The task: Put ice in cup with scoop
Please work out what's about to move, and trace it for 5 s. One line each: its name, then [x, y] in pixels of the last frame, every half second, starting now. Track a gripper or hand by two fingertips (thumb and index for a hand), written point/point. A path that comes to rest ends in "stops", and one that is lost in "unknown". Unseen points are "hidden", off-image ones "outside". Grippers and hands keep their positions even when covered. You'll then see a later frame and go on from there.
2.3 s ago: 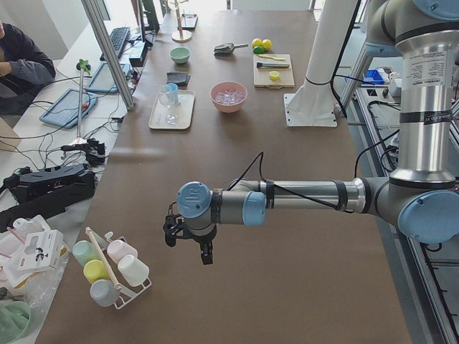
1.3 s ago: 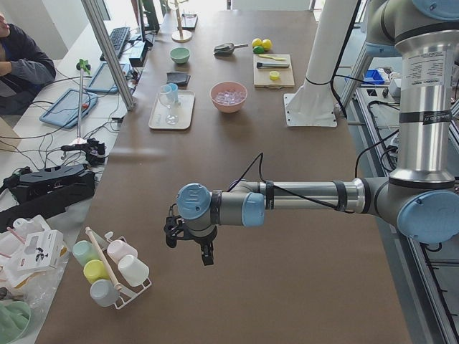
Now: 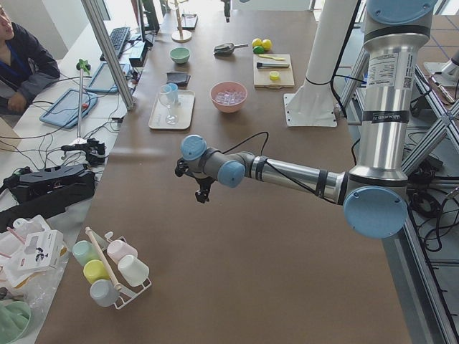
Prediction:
metal scoop: [227, 49] [227, 49] [227, 49] [227, 49] [227, 49] [227, 49] [225, 46] [224, 41] [221, 37] [219, 33] [219, 31]
person's hand: [10, 102]/[10, 110] [10, 102]/[10, 110] [11, 102]/[11, 110] [11, 102]/[11, 110] [11, 102]/[11, 110] [11, 102]/[11, 110] [8, 93]/[9, 100] [3, 77]/[6, 85] [5, 64]/[9, 71] [9, 52]/[15, 58] [11, 46]/[18, 50]
robot's left gripper: [207, 198]/[217, 180] [223, 162]/[237, 149] [230, 148]/[245, 138] [236, 138]/[252, 130] [231, 131]/[248, 125] [224, 126]/[240, 128] [218, 123]/[234, 126] [214, 119]/[230, 121] [217, 115]/[233, 116] [219, 117]/[235, 119] [218, 117]/[234, 120]
robot's right gripper: [227, 27]/[228, 22] [230, 36]/[231, 31] [233, 45]/[234, 39] [237, 50]/[237, 44] [240, 53]/[240, 47] [242, 55]/[241, 50] [243, 54]/[243, 53] [241, 49]/[241, 47] [236, 41]/[235, 39] [233, 33]/[232, 32] [230, 33]/[227, 32]

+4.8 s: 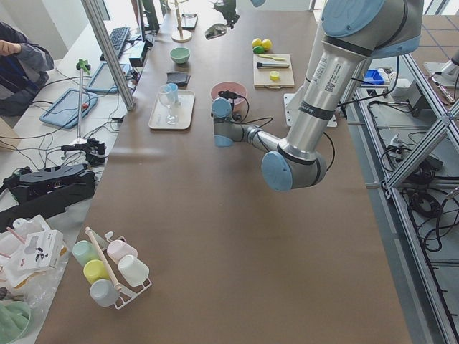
metal scoop: [218, 30] [220, 33] [222, 37] [222, 42] [222, 48] [222, 54] [222, 59] [222, 65] [223, 69] [226, 72] [227, 74]
person's hand: [11, 44]/[19, 49] [9, 48]/[16, 53] [6, 52]/[13, 57] outside outside outside outside outside outside outside outside
robot's left gripper: [219, 117]/[235, 120] [215, 119]/[231, 120] [218, 115]/[234, 116] [221, 113]/[237, 115] [221, 114]/[238, 115] [219, 115]/[235, 115] [217, 112]/[233, 112] [219, 110]/[235, 110] stops
robot's right gripper: [231, 32]/[229, 31] [230, 34]/[227, 32] [232, 33]/[229, 32] [234, 36]/[231, 35] [229, 38]/[225, 38] [224, 39]/[220, 39] [224, 45]/[220, 45] [223, 48]/[219, 49] [224, 50]/[220, 51] [227, 52]/[223, 52] [227, 55]/[224, 55]

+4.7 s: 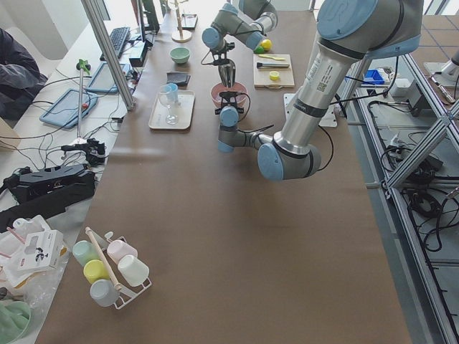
robot's right gripper: [227, 52]/[223, 53] [228, 56]/[225, 57] [229, 59]/[226, 60] [229, 62]/[225, 62] [228, 65]/[225, 65] [228, 66]/[225, 66] [229, 67]/[225, 67] stops

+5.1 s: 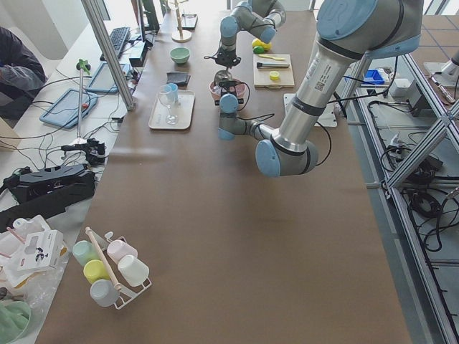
metal scoop: [224, 77] [223, 74] [221, 70] [220, 66] [209, 63] [198, 60] [191, 59] [189, 59] [187, 60] [183, 63] [179, 67]
robot's left gripper: [220, 102]/[236, 102] [220, 102]/[236, 101] [221, 102]/[236, 101] [221, 106]/[237, 105] [221, 109]/[237, 108] [217, 116]/[234, 112] [196, 136]/[211, 127] [186, 165]/[199, 151] [194, 209]/[202, 189] [205, 239]/[207, 215] [206, 241]/[207, 217]
robot's right gripper: [229, 70]/[226, 69] [230, 70]/[227, 68] [231, 68]/[228, 66] [228, 67]/[225, 65] [219, 67]/[217, 65] [212, 69]/[210, 68] [210, 60]/[209, 59] [210, 56]/[209, 54] [206, 58]/[204, 56] [202, 60]/[201, 58] [199, 60]/[197, 59]

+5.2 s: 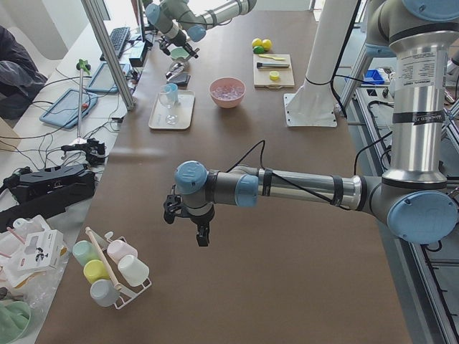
metal scoop: [177, 68] [178, 68] [178, 69] [179, 69] [178, 69] [178, 66] [177, 50] [177, 34] [183, 29] [198, 36] [212, 42]
robot's left gripper: [206, 242]/[208, 218] [207, 245]/[209, 220] [208, 245]/[209, 220] [209, 248]/[210, 224] [208, 248]/[209, 224] [208, 249]/[209, 224] stops
robot's right gripper: [197, 59]/[195, 58] [196, 59]/[194, 57] [197, 59]/[195, 57] [197, 57]/[196, 55] [197, 56]/[195, 54] [196, 56]/[195, 54] [187, 40]/[186, 38] [189, 27]/[189, 25] [208, 29]/[208, 27] [224, 36]/[225, 34] [231, 48]/[232, 46]

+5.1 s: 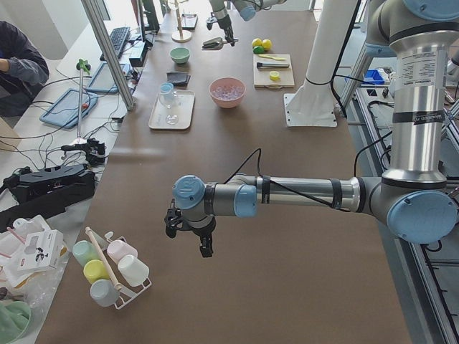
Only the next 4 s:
metal scoop: [215, 44] [218, 49] [221, 53] [223, 57] stops
robot's right gripper: [232, 49]/[233, 47] [238, 54]/[238, 52] [239, 59]/[239, 57] [239, 62]/[239, 58] [231, 53]/[233, 46] [217, 22]/[220, 16] [223, 3]/outside [228, 7]/[228, 2] [229, 8]/[228, 3]

